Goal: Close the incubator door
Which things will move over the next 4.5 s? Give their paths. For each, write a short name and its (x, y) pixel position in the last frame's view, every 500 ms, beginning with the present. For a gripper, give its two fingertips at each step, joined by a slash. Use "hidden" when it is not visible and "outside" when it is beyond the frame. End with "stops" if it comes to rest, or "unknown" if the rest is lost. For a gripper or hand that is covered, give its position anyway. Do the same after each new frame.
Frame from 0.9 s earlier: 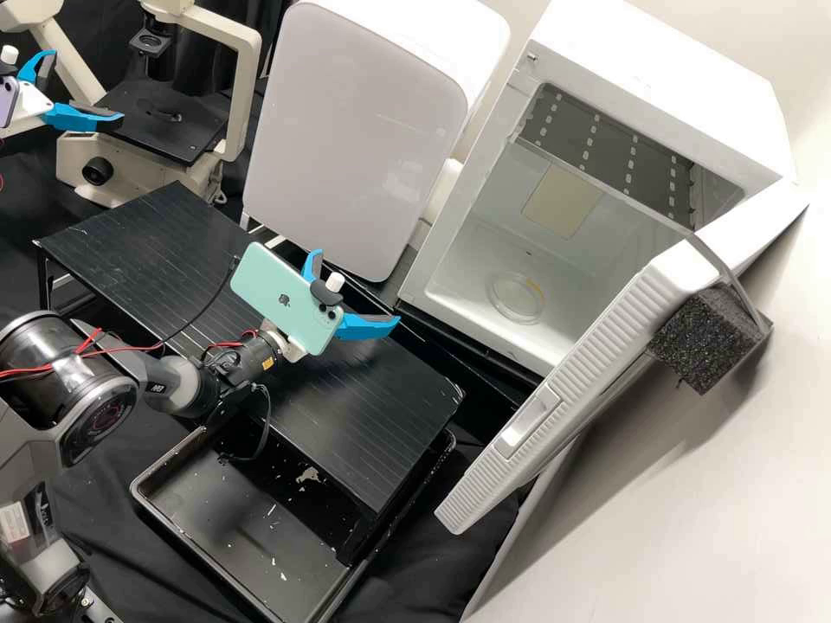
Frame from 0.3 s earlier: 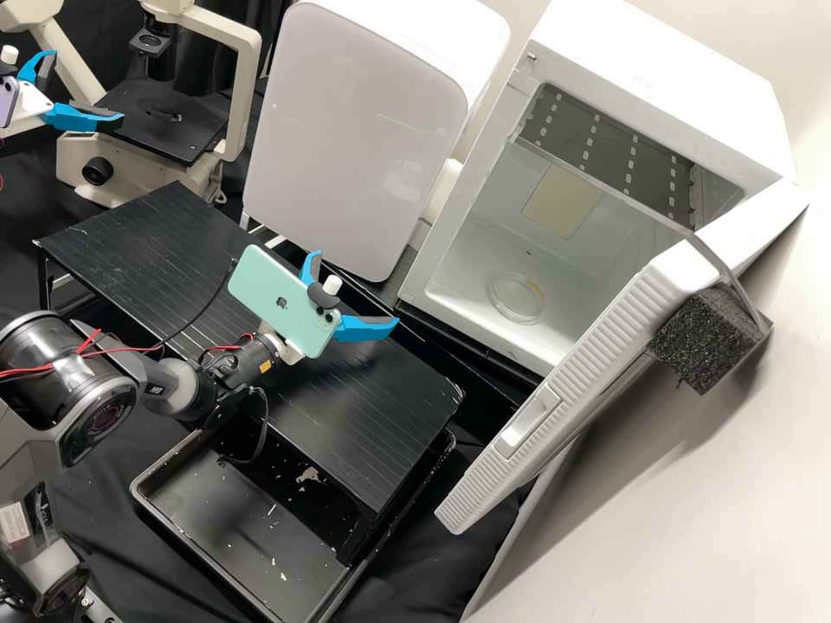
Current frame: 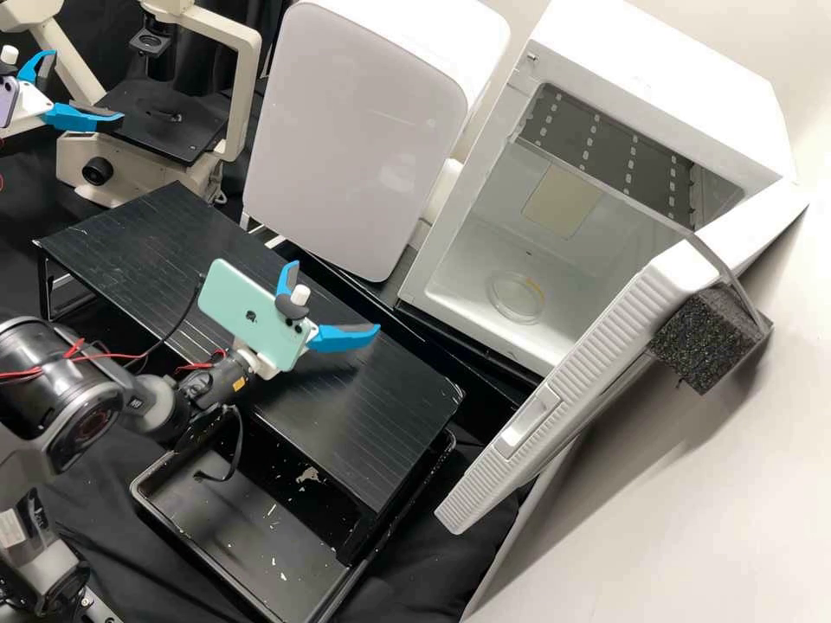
white ribbed incubator door: (631, 348) (631, 348) (631, 348) (631, 348) (631, 348) (631, 348) (629, 347) (620, 342) (602, 308) (576, 255)
robot's right gripper: (383, 354)/(306, 280) (419, 430)/(360, 322) (426, 516)/(406, 386) (448, 540)/(437, 409) (456, 549)/(448, 422) (460, 549)/(450, 423) (458, 540)/(446, 412) (451, 531)/(437, 400) (425, 471)/(388, 341) (374, 331)/(283, 235)

